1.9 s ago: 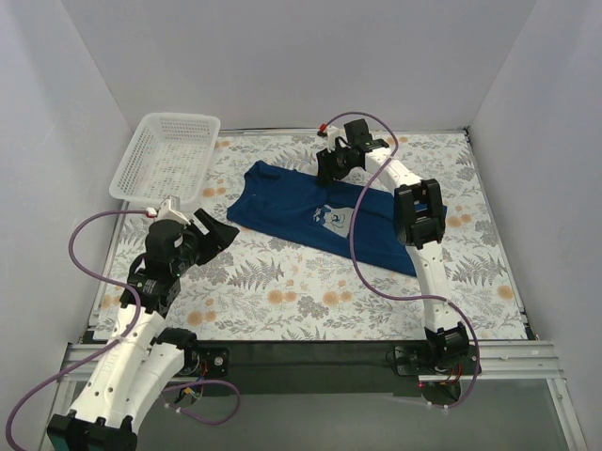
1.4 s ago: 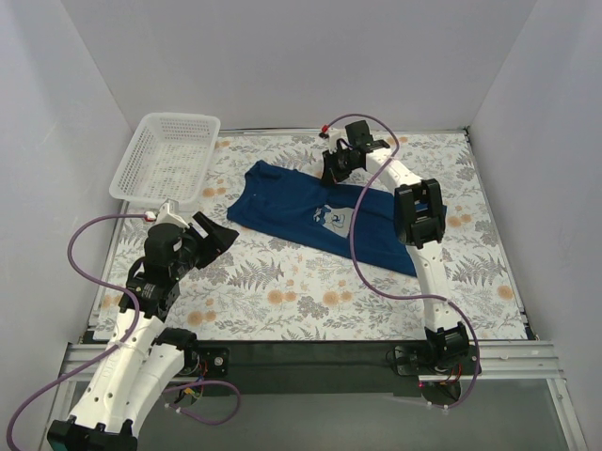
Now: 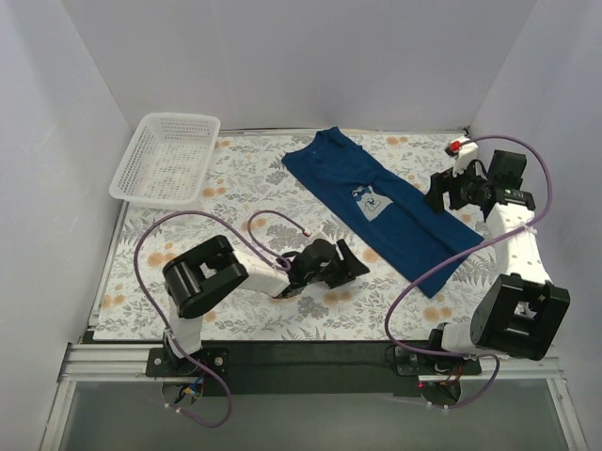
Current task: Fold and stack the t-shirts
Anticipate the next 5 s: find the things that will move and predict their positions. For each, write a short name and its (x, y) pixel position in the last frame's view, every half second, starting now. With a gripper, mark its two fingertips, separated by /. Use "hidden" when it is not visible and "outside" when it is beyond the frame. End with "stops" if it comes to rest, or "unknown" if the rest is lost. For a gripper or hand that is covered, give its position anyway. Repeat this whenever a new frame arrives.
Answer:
dark blue t-shirt: (382, 209) (382, 209) (376, 216) (369, 225) (351, 245) stops
robot's left gripper: (360, 276)/(365, 262) (391, 261)/(394, 251) (391, 258)/(391, 257) (354, 277)/(354, 277) (310, 291)/(317, 276) (303, 285)/(316, 270) (290, 271)/(305, 251) (286, 256)/(300, 235) (282, 258)/(292, 237) (279, 263)/(288, 241) (279, 266)/(290, 244)
robot's right gripper: (424, 196)/(443, 186) (437, 208)/(457, 200) (439, 209)/(459, 201) (437, 214)/(457, 206) (420, 241)/(436, 231) (396, 256)/(405, 249) (356, 268)/(360, 256) (337, 297)/(340, 287) (332, 304)/(334, 299) (334, 300)/(334, 300) (336, 299)/(336, 299)

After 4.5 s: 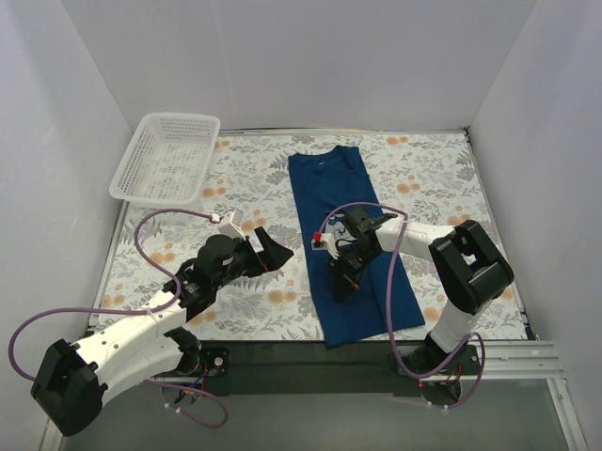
robot's left gripper: (279, 263)/(288, 241) (280, 266)/(291, 243) (287, 259)/(299, 238) (311, 285)/(329, 283) (321, 336)/(336, 354) (328, 333)/(342, 352) (332, 336)/(345, 352) (341, 346)/(341, 346) (336, 340)/(336, 340) (340, 339)/(340, 340) (342, 341)/(342, 342)
robot's right gripper: (334, 300)/(334, 300) (337, 300)/(337, 300) (339, 300)/(341, 294) (387, 266)/(390, 239) (393, 289)/(390, 264) (398, 291)/(396, 267) (399, 293)/(397, 270) (404, 299)/(400, 276) (409, 325)/(402, 306) (408, 328)/(402, 317) (403, 324)/(403, 324)

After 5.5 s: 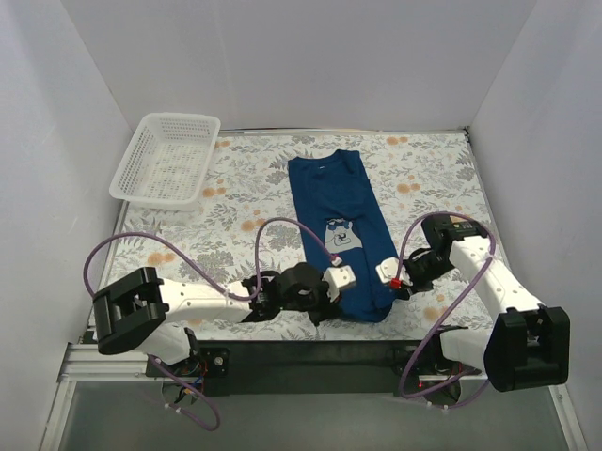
dark blue t-shirt: (343, 238) (344, 225) (343, 217) (342, 214) stops
robot's left gripper: (344, 320)/(344, 320) (337, 269)/(337, 269) (325, 236)/(325, 236) (319, 223)/(320, 223) (317, 224)/(317, 224) (316, 223)/(316, 223) (317, 220)/(317, 220) (309, 212)/(320, 209) (296, 215)/(311, 210) (310, 286)/(327, 296) (317, 265)/(334, 274)
robot's right gripper: (395, 291)/(395, 291) (387, 243)/(387, 243) (375, 212)/(375, 212) (367, 203)/(367, 203) (366, 200)/(366, 200) (366, 200)/(366, 200) (365, 198)/(365, 198) (362, 192)/(365, 186) (381, 222)/(386, 206) (389, 268)/(384, 248) (388, 260)/(385, 245)

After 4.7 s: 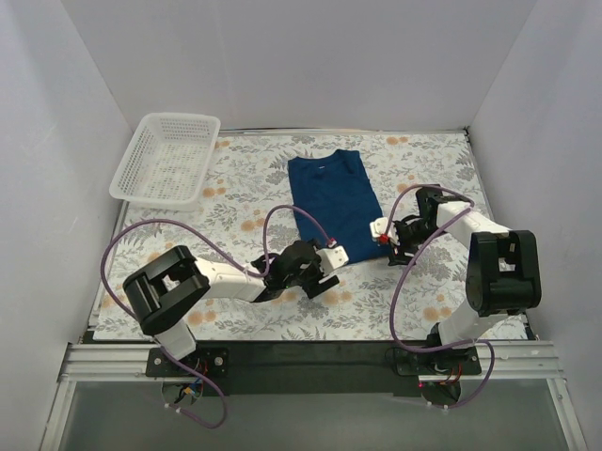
dark blue t-shirt: (340, 210) (340, 210) (337, 211) (342, 256) (344, 244) (336, 228) (334, 225) stops
robot's left gripper: (315, 274)/(332, 285) (320, 260)/(332, 266) (325, 270)/(325, 270) (329, 316)/(329, 316) (316, 257)/(316, 257) (300, 224)/(300, 224) (299, 222)/(299, 222) (299, 220)/(299, 220) (295, 214)/(302, 213) (280, 176)/(298, 169) (276, 240)/(288, 226)
robot's right gripper: (388, 262)/(384, 244) (387, 256)/(385, 245) (386, 250)/(386, 250) (399, 286)/(399, 286) (382, 222)/(382, 222) (358, 187)/(358, 187) (352, 182)/(352, 182) (354, 192)/(354, 192) (357, 185)/(358, 183) (368, 182)/(375, 177) (363, 220)/(374, 215)

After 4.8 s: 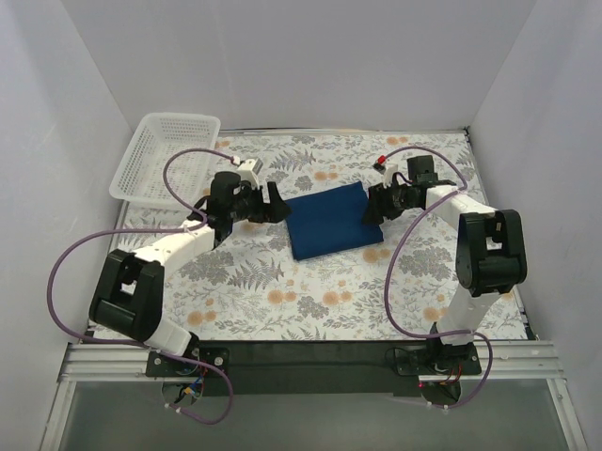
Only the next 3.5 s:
dark blue t-shirt: (332, 222) (331, 222) (330, 223) (377, 211) (433, 197) stops
robot's left gripper: (280, 216)/(293, 203) (268, 248)/(278, 233) (255, 256)/(262, 241) (253, 263)/(261, 247) (254, 263)/(261, 248) (245, 250)/(257, 230) (221, 239)/(236, 214) (217, 243)/(232, 220)
robot's right gripper: (362, 218)/(372, 213) (361, 224)/(375, 220) (361, 225)/(361, 225) (429, 204)/(429, 204) (460, 209)/(473, 207) (481, 200)/(502, 190) (468, 206)/(507, 203) (472, 211)/(512, 214)

